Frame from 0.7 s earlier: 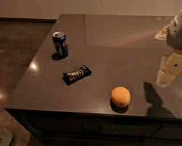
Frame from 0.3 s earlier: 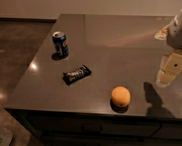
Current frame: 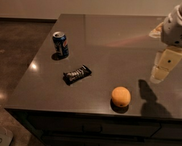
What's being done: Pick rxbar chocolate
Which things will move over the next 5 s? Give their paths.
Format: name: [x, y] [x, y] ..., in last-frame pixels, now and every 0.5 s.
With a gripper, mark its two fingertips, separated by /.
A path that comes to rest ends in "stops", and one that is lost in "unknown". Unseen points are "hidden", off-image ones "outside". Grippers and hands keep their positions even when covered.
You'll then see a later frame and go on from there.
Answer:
robot gripper: [154, 81]/[150, 35] [141, 75]/[135, 32] [129, 72]/[121, 33] [118, 72]/[109, 35] [109, 74]/[99, 40] [101, 77]/[91, 45] [96, 80]/[85, 50] [92, 83]/[82, 54] [88, 82]/[80, 61] [84, 79]/[80, 67] [86, 76]/[84, 68]

